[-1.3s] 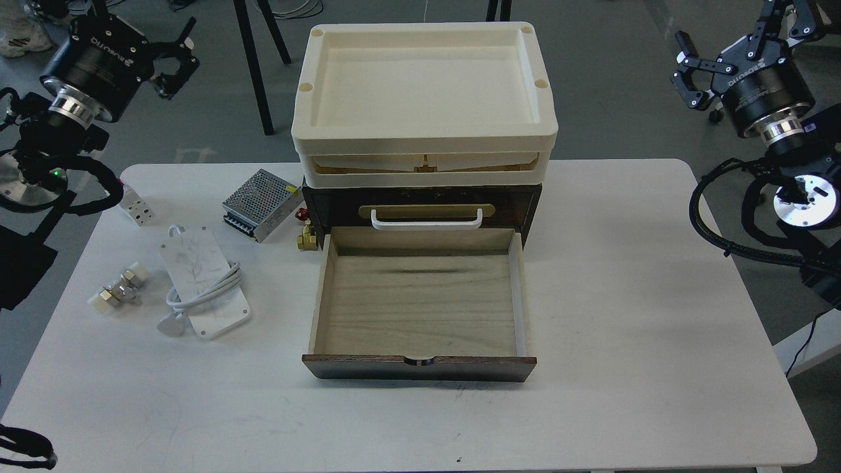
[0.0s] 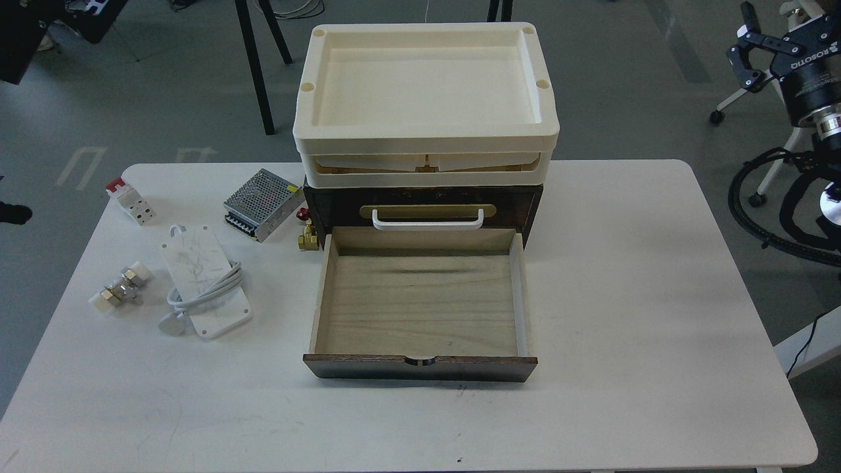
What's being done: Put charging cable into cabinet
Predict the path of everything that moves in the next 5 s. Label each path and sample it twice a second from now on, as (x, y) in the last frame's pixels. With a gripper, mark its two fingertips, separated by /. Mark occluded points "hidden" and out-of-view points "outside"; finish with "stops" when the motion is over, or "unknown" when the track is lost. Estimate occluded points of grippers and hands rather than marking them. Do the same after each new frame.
white power strip with coiled cable: (205, 282) (205, 282) (205, 282) (205, 282) (205, 282) (207, 279) (277, 280) (357, 284) (404, 283) (416, 290) (428, 306)
robot's left gripper: outside (221, 245)/(180, 232) (220, 304)/(182, 278) (219, 309)/(184, 288) (218, 297)/(197, 284) (222, 283)/(222, 283) (239, 259)/(239, 259) (397, 243)/(397, 243) (403, 271)/(403, 271) (412, 266)/(400, 267) (412, 255)/(390, 258)
robot's right gripper: outside/(754, 3) outside/(801, 49) outside/(806, 49) outside/(805, 55) outside/(806, 63) outside/(806, 72) outside/(806, 74) stops

